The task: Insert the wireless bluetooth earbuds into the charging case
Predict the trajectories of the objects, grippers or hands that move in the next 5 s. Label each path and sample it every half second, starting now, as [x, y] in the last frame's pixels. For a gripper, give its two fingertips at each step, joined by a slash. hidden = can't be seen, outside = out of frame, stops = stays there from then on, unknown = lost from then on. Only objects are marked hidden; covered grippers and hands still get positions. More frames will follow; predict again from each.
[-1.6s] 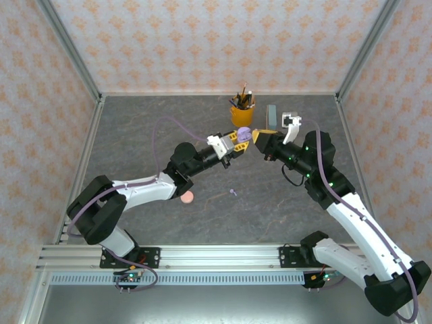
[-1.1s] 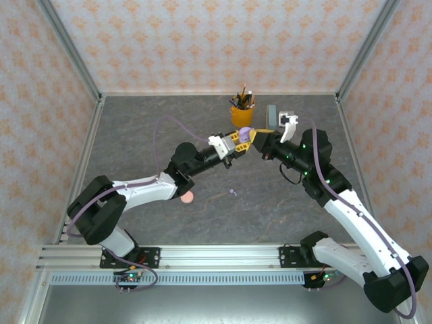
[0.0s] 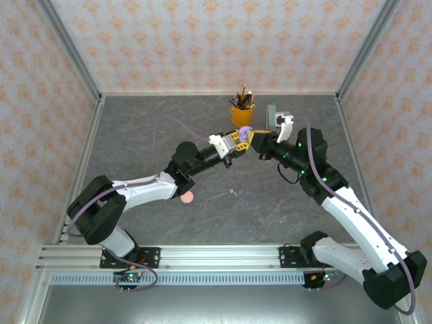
purple charging case: [244, 134] [240, 136] [236, 139] [232, 142] [230, 141] stops
purple earbud: [247, 134] hidden hidden hidden hidden hidden [271, 198] stops
robot's left gripper: [247, 136]/[250, 140] [248, 135]/[251, 140] [242, 146]/[245, 150] [233, 144]/[236, 147] [230, 141]/[233, 145] stops
robot's right gripper: [250, 133]/[252, 133] [252, 137]/[253, 137] [257, 155]/[258, 155] [266, 182]/[267, 182] [271, 193]/[272, 194] [269, 192]/[277, 195] [269, 187]/[280, 190] [267, 191]/[277, 194] stops

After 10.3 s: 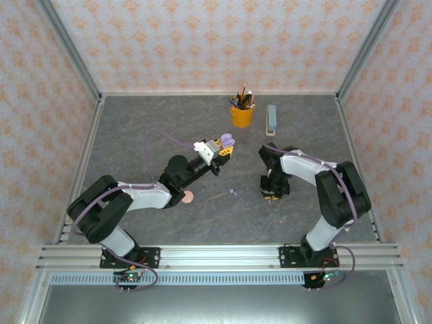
purple charging case: [227, 140] [227, 141] [233, 145] [238, 147] [244, 145] [247, 144] stops
purple earbud: [269, 200] [265, 192] hidden hidden [256, 146] [254, 145] [252, 144] [251, 144] [250, 145] hidden [246, 142]
robot's left gripper: [228, 143]/[232, 146] [229, 144]/[232, 148] [232, 147]/[235, 151] [240, 149]/[242, 153] [245, 146]/[247, 151] [248, 146]/[250, 151] [248, 146]/[250, 151] [248, 146]/[250, 151] [248, 144]/[251, 149] stops
robot's right gripper: [269, 198]/[272, 198] [266, 187]/[269, 188] [263, 169]/[266, 170] [267, 138]/[270, 139] [260, 139]/[263, 139] [256, 137]/[259, 137] [254, 137]/[256, 137] [252, 138]/[255, 138] [252, 141]/[255, 141] [250, 144]/[252, 143] [249, 141]/[261, 140]

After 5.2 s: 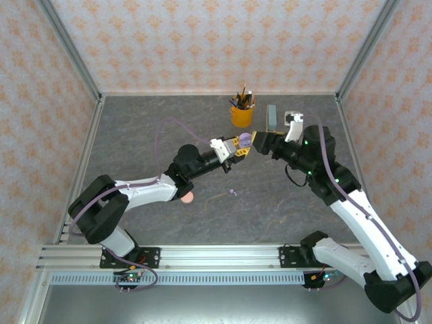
purple charging case: [245, 140] [224, 138] [210, 136] [204, 135] [204, 134] [204, 134] [204, 134] [204, 134] stops
purple earbud: [246, 142] [225, 141] [212, 138] [206, 137] [206, 136] [206, 136] [206, 136] [206, 136] stops
robot's left gripper: [246, 142]/[249, 146] [226, 140]/[229, 144] [208, 136]/[212, 140] stops
robot's right gripper: [254, 134]/[266, 134] [256, 154]/[268, 157] [239, 187]/[250, 187] [229, 189]/[239, 187] [230, 191]/[237, 189] [232, 190]/[238, 189] [232, 191]/[239, 189] [234, 192]/[241, 190] [237, 191]/[240, 190] [239, 182]/[241, 182] [243, 167]/[245, 167]

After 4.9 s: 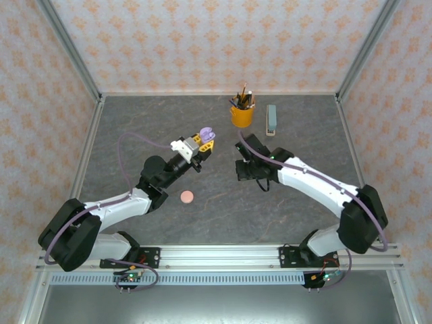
robot's right gripper: [242, 171]/[244, 170] [246, 161]/[248, 160] [245, 185]/[247, 185] [240, 189]/[248, 189] [237, 184]/[247, 182] [239, 188]/[248, 186] [239, 188]/[246, 186] [239, 189]/[247, 187] [240, 190]/[247, 189] stops

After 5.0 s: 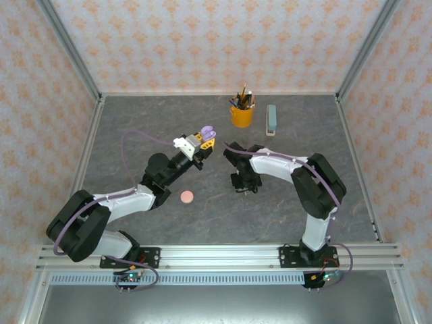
purple charging case: [208, 133] [208, 133] [208, 132] [214, 134] [230, 136] [234, 134] stops
purple earbud: [210, 135] [210, 135] [210, 134] [216, 136] [232, 138] hidden hidden hidden hidden hidden hidden
robot's left gripper: [209, 135]/[213, 138] [209, 135]/[213, 138] [209, 133]/[213, 137] [216, 136]/[219, 140] [231, 138]/[234, 142] [236, 137]/[238, 141] stops
robot's right gripper: [242, 190]/[246, 190] [243, 186]/[246, 186] [245, 168]/[248, 168] [251, 137]/[255, 137] [243, 125]/[246, 125] [234, 131]/[237, 130] [232, 135]/[235, 134] [234, 133]/[237, 132] [233, 135]/[236, 134] [231, 137]/[235, 135] [230, 138]/[238, 135]

